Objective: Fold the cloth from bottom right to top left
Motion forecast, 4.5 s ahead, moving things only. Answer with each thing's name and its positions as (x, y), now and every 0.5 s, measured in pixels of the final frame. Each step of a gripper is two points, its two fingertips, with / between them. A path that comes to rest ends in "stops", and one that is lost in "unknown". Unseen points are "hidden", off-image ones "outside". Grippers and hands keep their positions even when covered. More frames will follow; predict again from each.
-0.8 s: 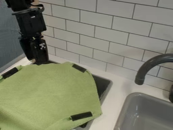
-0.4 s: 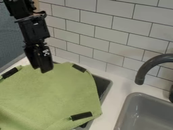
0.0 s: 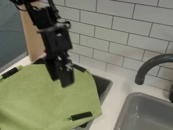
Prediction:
green cloth: (45, 96) (45, 96) (45, 96) (45, 97) (45, 97) (44, 95) (38, 91) (33, 91) (32, 91) (32, 92)
black robot gripper: (56, 80)/(68, 85) (63, 94)/(77, 105) (71, 109)/(86, 124) (75, 116)/(85, 126) (78, 121)/(83, 126) (79, 112)/(83, 116) (74, 82)/(77, 86) (49, 73)/(53, 76) (34, 78)/(37, 81) (32, 82)/(36, 85)

